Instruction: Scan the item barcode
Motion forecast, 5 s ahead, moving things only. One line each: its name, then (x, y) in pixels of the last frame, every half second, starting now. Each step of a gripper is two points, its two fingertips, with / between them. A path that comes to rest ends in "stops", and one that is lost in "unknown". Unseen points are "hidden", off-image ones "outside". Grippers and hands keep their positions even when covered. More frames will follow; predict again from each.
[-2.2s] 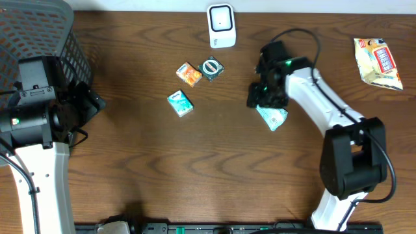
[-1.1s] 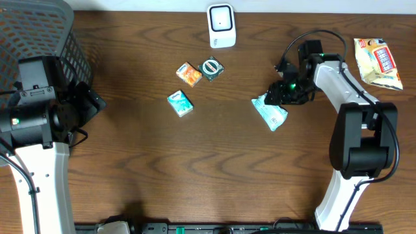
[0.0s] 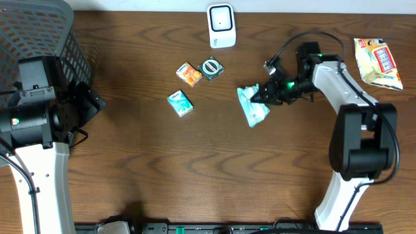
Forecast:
mint green wipes packet: (253, 105) (242, 84) (226, 83) (228, 83) (229, 83) (234, 84) (239, 86) (236, 93) (228, 102) (220, 110) (236, 123)
robot's right gripper: (252, 99)/(252, 99) (242, 79)/(242, 79) (226, 77)/(226, 77) (228, 77)/(228, 77) (229, 77)/(229, 77) (228, 78)/(228, 78) (235, 80)/(235, 80) (256, 98)/(256, 98) (241, 109)/(245, 108) (225, 124)/(231, 122) (218, 120)/(236, 116)

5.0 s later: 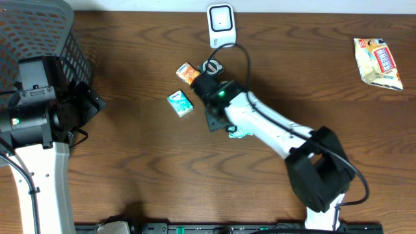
mint green wipes packet: (236, 123) (235, 122) (227, 102) (218, 77) (221, 24) (222, 15) (221, 15) (271, 33) (333, 55) (347, 63) (349, 66)
robot's right gripper: (218, 120)/(236, 116) (230, 117)/(242, 115) (235, 120)/(235, 120) (218, 72)/(218, 72) (220, 22)/(220, 22) outside (223, 12)/(223, 12) (275, 24)/(275, 24) (339, 50)/(342, 50) (341, 65)/(364, 66) (301, 32)/(320, 34)

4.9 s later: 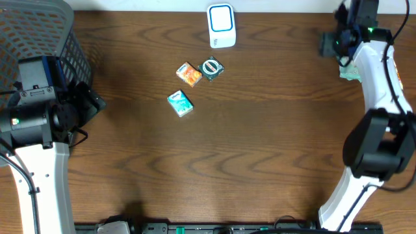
small teal tissue pack: (180, 103) (180, 103) (180, 103) (180, 103) (186, 106) (195, 111) (209, 113) (210, 113) (214, 117) (219, 120) (223, 123)
robot's right gripper: (316, 40)/(337, 42) (227, 56)/(244, 56) (179, 96)/(197, 89) (175, 98)/(184, 95) (168, 104)/(176, 101) (184, 115)/(191, 113) (201, 109)/(215, 105) (182, 106)/(194, 105) (192, 109)/(204, 107) (210, 122)/(221, 117) (207, 127)/(214, 125)

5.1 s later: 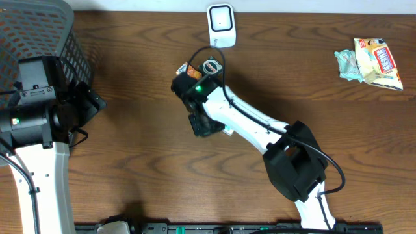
small teal tissue pack: (224, 124) (223, 116) (223, 111) (224, 110) (226, 111) (231, 112) stops
robot's right gripper: (209, 133)/(215, 131) (229, 136)/(233, 135) (231, 102)/(239, 102) (213, 98)/(221, 98) (205, 103)/(209, 102) (215, 115)/(222, 114) (219, 97)/(234, 96) (239, 87)/(269, 90) (233, 89)/(260, 87) (229, 93)/(252, 92) (227, 108)/(245, 107)

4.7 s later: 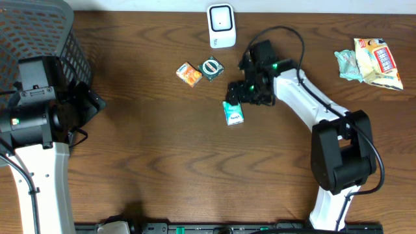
small teal tissue pack: (233, 112) (233, 112) (233, 112) (234, 113) (229, 116) (229, 101) (236, 96) (237, 96) (236, 96) stops
robot's right gripper: (227, 100)/(249, 99) (226, 109)/(244, 108) (229, 110)/(240, 110) (235, 112)/(235, 112) (227, 117)/(227, 117) (231, 97)/(231, 97) (237, 94)/(237, 94) (237, 94)/(237, 94) (237, 94)/(237, 94) (237, 94)/(237, 94) (233, 96)/(233, 96)

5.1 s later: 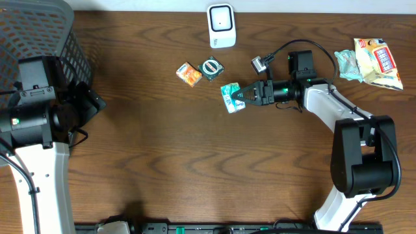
small teal tissue pack: (233, 98) (228, 99) (225, 104) (228, 111) hidden hidden hidden hidden hidden hidden (365, 68)
robot's right gripper: (233, 96)/(233, 96) (228, 98)/(228, 98) (225, 103)/(225, 103) (237, 92)/(237, 92) (238, 40)/(238, 40) (232, 4)/(232, 4) (221, 12)/(221, 12) (232, 11)/(232, 11) (310, 17)/(310, 17) (366, 42)/(366, 42) (356, 53)/(389, 56)

